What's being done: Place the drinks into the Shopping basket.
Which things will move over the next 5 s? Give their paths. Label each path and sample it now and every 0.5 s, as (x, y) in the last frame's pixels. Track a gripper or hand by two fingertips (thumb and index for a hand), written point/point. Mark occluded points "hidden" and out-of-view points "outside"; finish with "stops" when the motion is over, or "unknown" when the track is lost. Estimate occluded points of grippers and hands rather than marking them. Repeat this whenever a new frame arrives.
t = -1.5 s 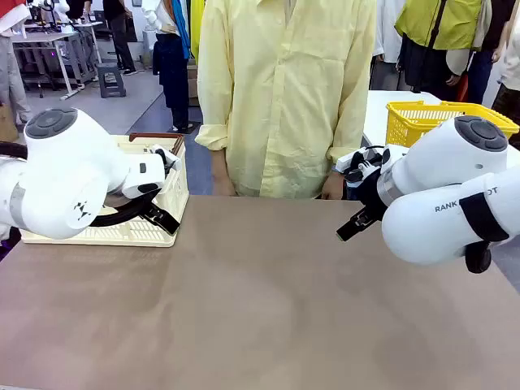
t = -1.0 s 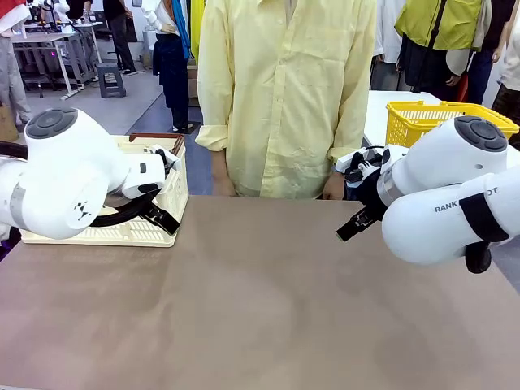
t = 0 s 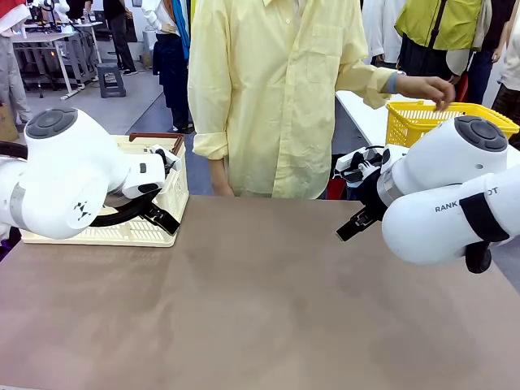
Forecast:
blue Pocari Sweat can: hidden hidden (426, 97) (357, 112) (299, 131) (216, 243) (182, 277) (147, 311) (153, 313) stops
hand on the left: (236, 206)/(230, 219) (251, 198)/(246, 210) (265, 191)/(261, 202) (309, 145)/(310, 151) (297, 130)/(305, 147) (231, 235)/(195, 241) (201, 273)/(157, 277) (171, 310)/(119, 312) (180, 309)/(122, 313) (184, 291)/(126, 288) outside
hand on the right: (439, 105)/(446, 106) (430, 99)/(444, 97) (420, 93)/(442, 88) (356, 92)/(377, 97) (305, 117)/(305, 138) (332, 196)/(340, 201) (329, 194)/(336, 197) (326, 193)/(333, 193) (325, 191)/(332, 192) (322, 194)/(328, 196) (312, 196)/(319, 200)
robot's left gripper: (173, 234)/(146, 217) (183, 254)/(156, 241) (101, 207)/(97, 221) outside outside outside outside outside outside (29, 196)/(18, 221) outside
robot's right gripper: (366, 222)/(340, 239) (362, 243)/(334, 255) (421, 219)/(405, 194) outside outside outside stops

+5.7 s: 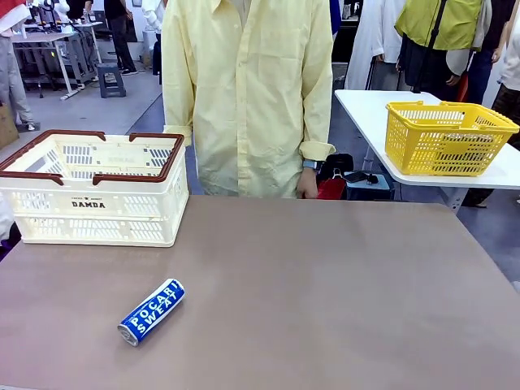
blue Pocari Sweat can: (151, 312) (151, 312) (151, 312) (151, 312) (151, 312) (151, 312) (151, 312) (151, 312) (151, 312) (151, 309) (148, 295)
green soda can: hidden hidden hidden hidden hidden (436, 113) (408, 205) (422, 253) (428, 257) (433, 261) (433, 261)
hand on the left: outside outside (230, 205)/(223, 218) (255, 204)/(248, 218) (250, 205)/(242, 218) (237, 204)/(229, 217) (231, 200)/(221, 213) (228, 197)/(218, 209) (224, 198)/(216, 212) (220, 200)/(212, 214) (210, 200)/(202, 214)
hand on the right: (299, 199)/(307, 205) (375, 147)/(383, 150) (451, 94)/(459, 95) (432, 139)/(445, 146) (440, 115)/(453, 120) (430, 117)/(447, 122) (396, 210)/(421, 217) (394, 244)/(418, 249) (362, 212)/(373, 218) (332, 188)/(333, 195) (309, 195)/(314, 203)
robot's left gripper: outside (85, 250)/(45, 246) (155, 284)/(113, 276) (158, 285)/(115, 277) (164, 295)/(118, 286) (171, 294)/(137, 275) (165, 302)/(146, 273) (165, 331)/(145, 305) (162, 339)/(144, 314) (161, 339)/(146, 319) (161, 332)/(151, 320)

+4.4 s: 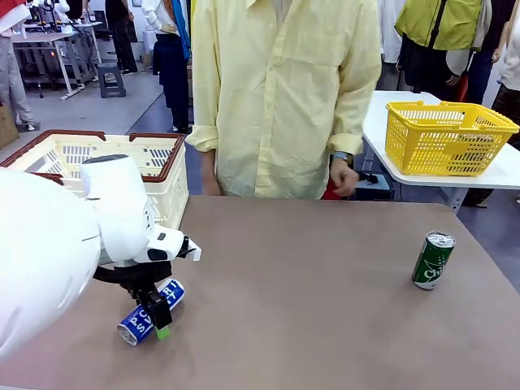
blue Pocari Sweat can: (151, 312) (148, 298) (121, 273) (22, 202) (41, 138) (56, 137) (83, 147) (100, 168) (110, 195) (115, 202) (129, 210)
hand on the left: (222, 200)/(214, 214) (212, 200)/(204, 214) (204, 201)/(196, 214) (203, 202)/(196, 214) (212, 202)/(204, 215) (235, 204)/(227, 217) stops
hand on the right: (336, 186)/(337, 193) (314, 193)/(318, 201) (298, 199)/(305, 208) (307, 201)/(315, 210) (313, 200)/(321, 210) (324, 202)/(331, 212) stops
robot's left gripper: (162, 340)/(145, 317) (161, 334)/(150, 322) (149, 302)/(135, 293) (19, 229)/(3, 229) (65, 148)/(53, 159) (68, 153)/(55, 162) (111, 150)/(96, 153) (121, 182)/(106, 185) (126, 201)/(112, 203) (129, 195)/(107, 198) (127, 181)/(96, 185)

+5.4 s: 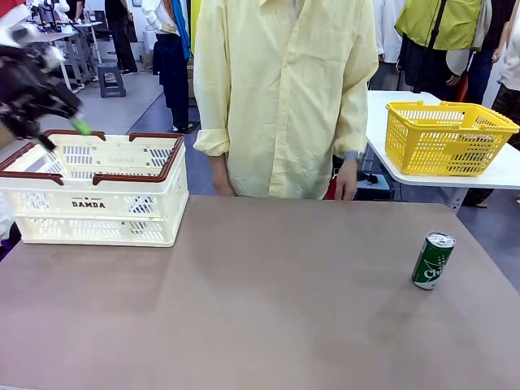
blue Pocari Sweat can: (138, 212) (146, 213) stops
green soda can: hidden hidden hidden hidden (451, 92) (390, 100) (301, 116) (279, 115) (273, 108) (276, 107) (274, 111)
hand on the left: (237, 205)/(230, 219) (239, 205)/(232, 219) (238, 205)/(231, 219) (236, 205)/(229, 219) (236, 205)/(229, 219) (240, 203)/(233, 217) (258, 171)/(261, 183) (264, 139)/(269, 159) (266, 109)/(272, 137) (269, 101)/(273, 133) (269, 105)/(274, 130)
hand on the right: (337, 198)/(346, 202) (404, 135)/(411, 135) (463, 129)/(483, 122) (456, 129)/(476, 127) (445, 97)/(467, 85) (381, 88)/(406, 94) (307, 94)/(307, 112) (283, 94)/(279, 114) (272, 94)/(269, 112) (266, 93)/(268, 112) (280, 119)/(279, 137)
robot's left gripper: (87, 136)/(55, 151) outside/(0, 182) outside outside stops
robot's right gripper: outside outside outside outside outside (516, 252)/(477, 238) (517, 252)/(474, 249) (498, 243)/(449, 240) (471, 243)/(426, 238) (462, 254)/(417, 249) (465, 260)/(421, 257)

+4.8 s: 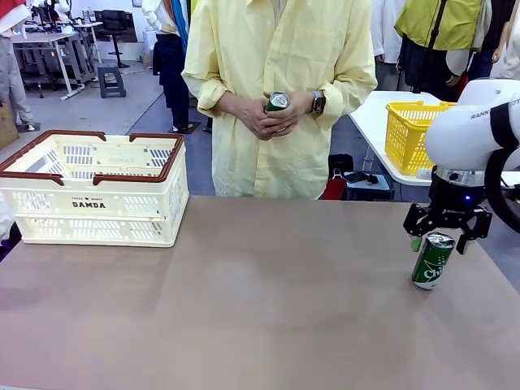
green soda can: (433, 261) (433, 261) (432, 259) (444, 237) (438, 197) (435, 192) (339, 204) (304, 218) (304, 229) (310, 237) (277, 240)
green soda can: (275, 109) (272, 115) (254, 137) (198, 204) (140, 268) (132, 292) (133, 296) (131, 297) (129, 299) stops
hand on the left: (268, 102)/(273, 134) (270, 108)/(275, 124) (254, 126)/(253, 151) (208, 191)/(188, 218) (155, 254)/(131, 283) (146, 276)/(127, 311) (148, 281)/(126, 319) (150, 281)/(125, 319) (149, 269)/(122, 304) (145, 244)/(115, 273) (160, 202)/(136, 221)
hand on the right: (266, 94)/(267, 115) (300, 157)/(296, 171) (323, 194)/(328, 205) (321, 202)/(328, 212) (320, 199)/(327, 207) (316, 198)/(324, 201) (313, 197)/(321, 200) outside outside outside (313, 196)/(322, 200)
robot's right gripper: (463, 257)/(418, 253) (459, 264)/(427, 261) (455, 264)/(428, 262) (466, 242)/(439, 241) (471, 185)/(443, 186) (467, 189)/(439, 190) (357, 200)/(331, 202) (277, 232)/(252, 237) (355, 218)/(328, 219) (323, 237)/(297, 239) (281, 248)/(257, 252)

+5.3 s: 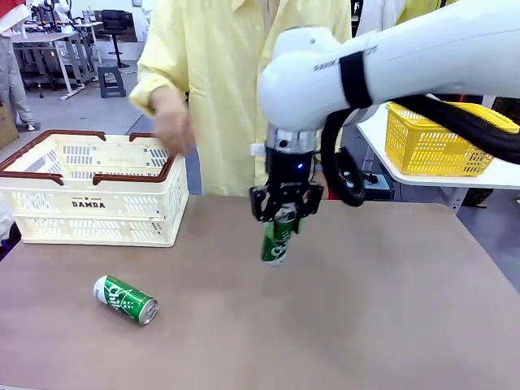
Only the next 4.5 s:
green soda can: (279, 236) (337, 219) (288, 241) (260, 254) (257, 262) (257, 267) stops
hand on the left: (193, 149)/(182, 156) (208, 198)/(200, 211) (207, 199)/(199, 212) (208, 200)/(201, 213) (224, 200)/(217, 213) (242, 200)/(235, 213) (244, 201)/(237, 214) stops
hand on the right: (312, 196)/(320, 200) (297, 198)/(305, 206) (297, 197)/(305, 204) outside outside outside outside (459, 142)/(477, 141) (454, 142)/(473, 143) (462, 109)/(481, 113)
robot's left gripper: outside outside outside (8, 231)/(11, 260) (4, 228)/(7, 257) stops
robot's right gripper: (298, 234)/(273, 236) (354, 219)/(327, 219) (294, 244)/(270, 248) (274, 254)/(251, 260) (275, 255)/(247, 263) (279, 246)/(242, 256) (378, 207)/(340, 195) outside outside outside

